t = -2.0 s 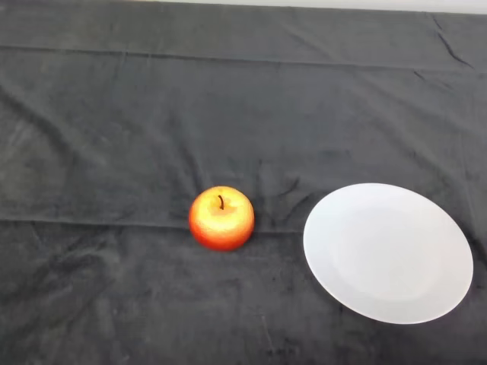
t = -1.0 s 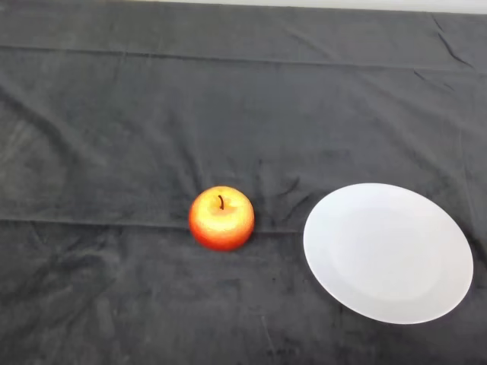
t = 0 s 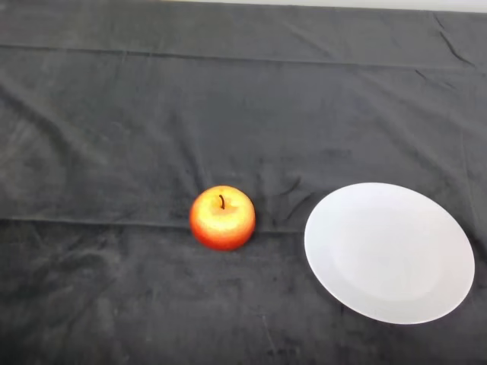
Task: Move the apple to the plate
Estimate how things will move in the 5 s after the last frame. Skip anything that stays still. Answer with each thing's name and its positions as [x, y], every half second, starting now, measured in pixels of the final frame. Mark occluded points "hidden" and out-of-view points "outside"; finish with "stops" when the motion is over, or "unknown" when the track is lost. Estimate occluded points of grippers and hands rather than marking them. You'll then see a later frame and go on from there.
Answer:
red-yellow apple: [221, 218] [221, 218] [221, 218] [221, 218] [221, 218] [221, 218] [228, 218] [228, 203] [279, 174] [335, 210] [361, 242]
robot's left hand: outside outside [81, 147] [139, 164] [179, 183] [214, 206] [249, 221] [249, 209] [300, 182] [359, 220] [386, 255]

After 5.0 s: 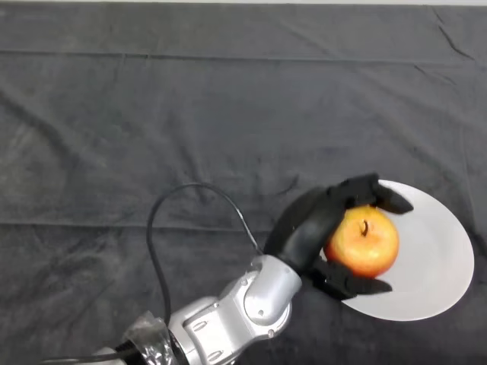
red-yellow apple: [361, 242] [381, 255] [381, 259] [371, 257] stops
robot's left hand: [386, 255] [404, 271] [408, 257] [357, 214] [265, 110] [84, 97] outside outside stops

